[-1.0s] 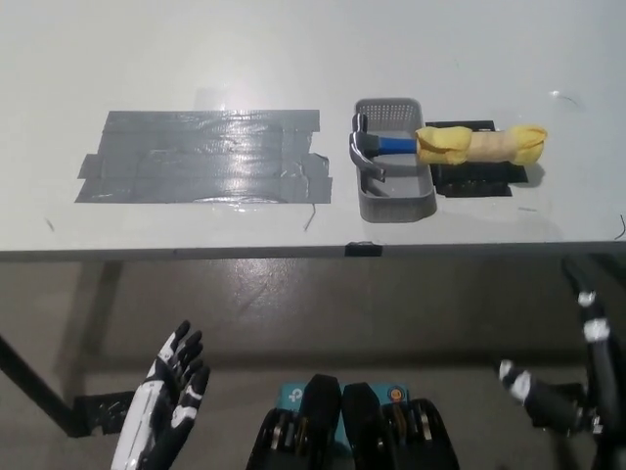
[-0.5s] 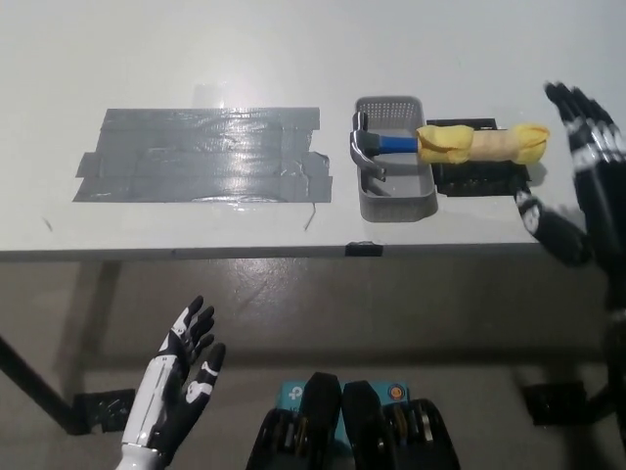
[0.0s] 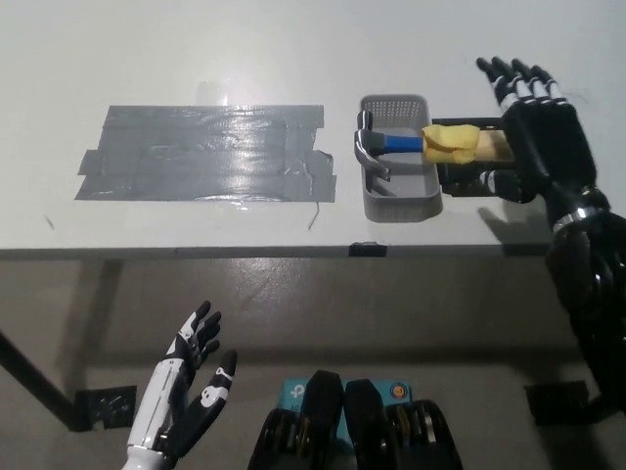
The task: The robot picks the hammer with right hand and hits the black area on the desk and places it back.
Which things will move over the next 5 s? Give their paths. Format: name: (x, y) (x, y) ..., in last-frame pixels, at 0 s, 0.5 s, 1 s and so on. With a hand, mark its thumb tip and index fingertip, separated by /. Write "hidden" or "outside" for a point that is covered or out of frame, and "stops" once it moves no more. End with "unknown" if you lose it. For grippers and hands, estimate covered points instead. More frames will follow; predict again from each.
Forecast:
claw hammer with yellow-wrapped blue handle: (453, 145) (453, 145) (453, 145) (453, 145) (453, 145) (453, 146) (461, 135) (506, 117) (562, 124) (570, 133) (567, 107)
left robot hand: (232, 352)/(207, 303) (235, 357)/(213, 308) (238, 359)/(216, 312) (239, 362)/(216, 314) (239, 363)/(217, 316) (238, 365)/(216, 316) (233, 366)/(214, 316) (231, 367)/(213, 317) (229, 364)/(210, 316) (226, 355)/(207, 311) (223, 350)/(206, 302)
right robot hand: (471, 180)/(479, 61) (478, 195)/(473, 88) (474, 192)/(466, 88) (465, 191)/(455, 91) (456, 184)/(445, 95) (462, 171)/(449, 119) (462, 164)/(456, 99) (492, 150)/(519, 92) (547, 153)/(573, 109) (570, 168)/(578, 118) (574, 147)/(572, 90)

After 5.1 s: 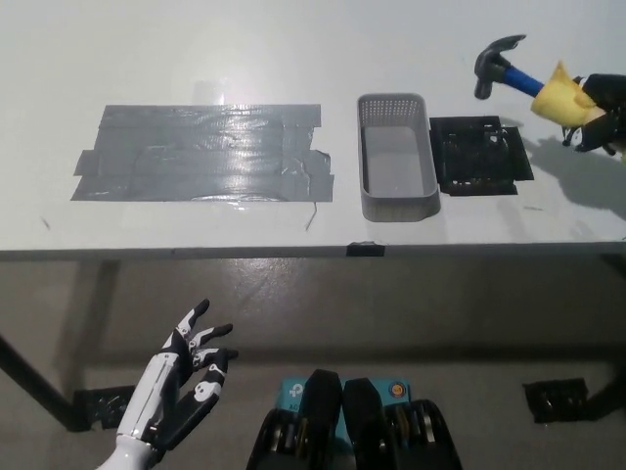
claw hammer with yellow-wrapped blue handle: (566, 104) (552, 116) (566, 66) (588, 30) (531, 171) (533, 166) (539, 158) (550, 165) stops
left robot hand: (223, 350)/(206, 301) (224, 348)/(205, 301) (215, 347)/(200, 302) (222, 351)/(200, 303) (219, 351)/(198, 303) (214, 351)/(194, 304) (214, 355)/(193, 308) (212, 355)/(192, 307) (214, 332)/(192, 285) (212, 297)/(200, 254) (202, 289)/(199, 249)
right robot hand: (574, 144)/(571, 86) (555, 154)/(550, 101) (569, 106)/(537, 80) (576, 61)/(543, 29) (531, 205)/(533, 156) (535, 195)/(528, 146) (529, 175)/(519, 116) (533, 140)/(533, 60) outside (580, 178)/(566, 83) (480, 335)/(541, 216)

